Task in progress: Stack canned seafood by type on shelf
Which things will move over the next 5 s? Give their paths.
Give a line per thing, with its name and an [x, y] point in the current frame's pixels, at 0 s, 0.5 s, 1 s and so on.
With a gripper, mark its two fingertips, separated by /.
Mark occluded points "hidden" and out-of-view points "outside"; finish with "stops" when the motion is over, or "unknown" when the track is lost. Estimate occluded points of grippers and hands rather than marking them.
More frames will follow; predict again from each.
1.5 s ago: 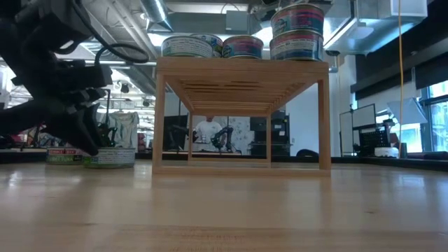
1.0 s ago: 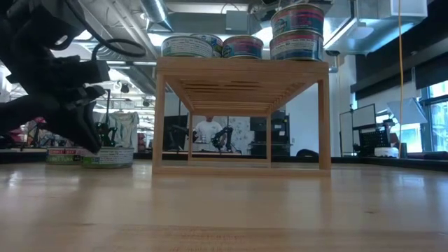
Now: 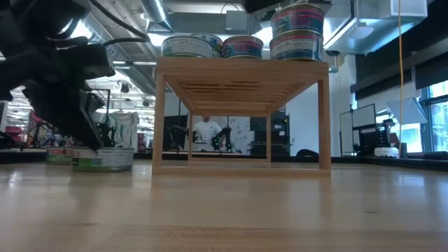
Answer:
green-label tuna can: [103, 160] [98, 158] [92, 156] [91, 154] [98, 149] [102, 146] [102, 146] [104, 144] [109, 136] [111, 125] [114, 114]
robot's left gripper: [97, 149]/[97, 149] [83, 141]/[83, 141] [79, 132]/[79, 132] [86, 137]/[86, 137] [95, 125]/[95, 125] [102, 117]/[102, 117] [102, 117]/[102, 117] [106, 115]/[106, 115] [112, 104]/[112, 104] [113, 104]/[110, 99] [110, 52]/[100, 34]
robot's right gripper: outside/[248, 7] [227, 35]/[221, 32] [168, 63]/[170, 46] [125, 135]/[131, 97] [119, 144]/[125, 107] [117, 154]/[123, 116] [119, 156]/[127, 120] [118, 164]/[123, 125] [123, 159]/[128, 128] [123, 150]/[127, 129] [129, 123]/[131, 101]

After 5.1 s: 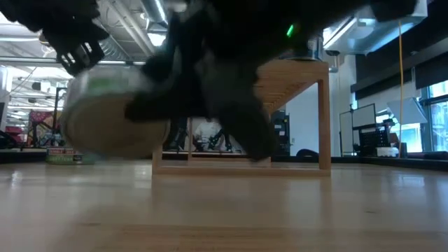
green-label tuna can: [114, 112] [142, 75] [169, 38] [185, 16] [187, 21] [193, 22] [194, 22] [193, 21] [193, 22] [191, 26] [188, 30]
robot's left gripper: [106, 37]/[96, 19] outside outside outside [173, 0]/outside [174, 3]/[174, 2] [174, 4]/[174, 3] outside outside [192, 8]/[192, 7] [191, 14]/[191, 14]
robot's right gripper: [132, 115]/[134, 91] [168, 5]/outside outside [190, 14]/outside [193, 21]/[194, 6] [193, 21]/[194, 6] [189, 22]/[191, 2] [188, 22]/[190, 2] [188, 22]/[190, 2] [188, 22]/[190, 1] [188, 9]/outside

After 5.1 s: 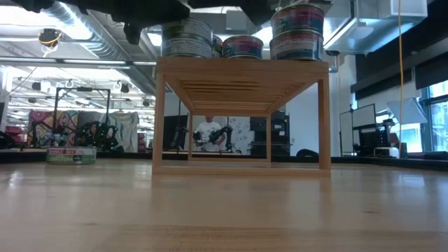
green-label tuna can: [71, 155] [71, 155] [71, 155] [71, 155] [71, 155] [71, 155] [71, 155] [71, 155] [72, 155] [76, 156] [80, 157]
robot's left gripper: [191, 13]/[191, 13] outside [136, 27]/[136, 27] [81, 103]/[81, 103] [57, 126]/[57, 127] [68, 137]/[68, 140] [77, 142]/[78, 145] [77, 148]/[78, 152] [74, 151]/[75, 152] [78, 153]/[78, 153] [84, 153]/[84, 153]
robot's right gripper: [191, 5]/outside outside outside [247, 32]/[240, 26] [239, 50]/[229, 48] stops

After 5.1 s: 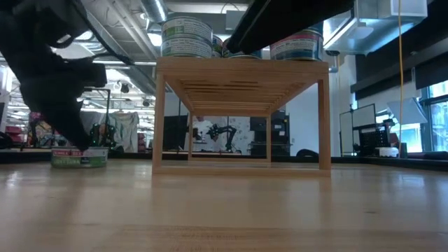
green-label tuna can: [79, 157] [69, 159] [82, 141] [81, 140] [82, 140] [86, 140] [90, 140] [90, 140] [85, 141] stops
robot's left gripper: [82, 153]/[82, 153] [70, 147]/[70, 147] [46, 168]/[46, 168] [49, 164]/[49, 164] [67, 159]/[67, 159] [44, 151]/[44, 151] [37, 94]/[37, 94] [89, 90]/[70, 83] [73, 105]/[51, 104] stops
robot's right gripper: [242, 49]/[230, 49] [234, 39]/[223, 42] [222, 43]/[214, 46] [167, 30]/[179, 45] [115, 84]/[147, 97] [108, 117]/[140, 126] stops

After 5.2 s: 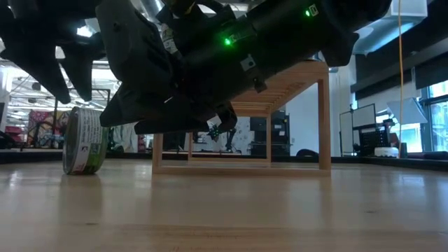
robot's left gripper: [87, 102]/[67, 104] [99, 105]/[79, 106] [100, 107]/[72, 108] [104, 110]/[75, 110] [107, 112]/[77, 111] [99, 134]/[68, 135] [87, 131]/[69, 130] [85, 65]/[71, 50] outside outside [178, 14]/outside
robot's right gripper: [106, 119]/[138, 128] [106, 119]/[137, 128] [106, 118]/[137, 127] [106, 119]/[138, 127] [106, 119]/[138, 127] [106, 120]/[138, 128] [107, 122]/[138, 129] [108, 73]/[140, 83] [142, 29]/[169, 32] outside [170, 8]/outside

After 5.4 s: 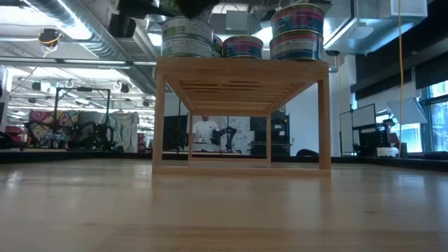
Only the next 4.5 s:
green-label tuna can: [186, 3] [186, 4] [185, 5] [185, 6] [183, 8] [181, 9] [181, 10] [184, 12] [186, 14] [183, 17]
robot's left gripper: [179, 16]/outside [177, 18]/outside [178, 18]/outside [178, 19]/outside [172, 30]/[183, 2] [174, 33]/[185, 8] [174, 31]/[185, 5] [174, 31]/[185, 4] [170, 25]/outside [159, 31]/[170, 4]
robot's right gripper: [180, 2]/outside [182, 0]/outside [180, 1]/outside [180, 1]/outside [180, 1]/outside outside outside outside [168, 3]/outside [168, 4]/outside

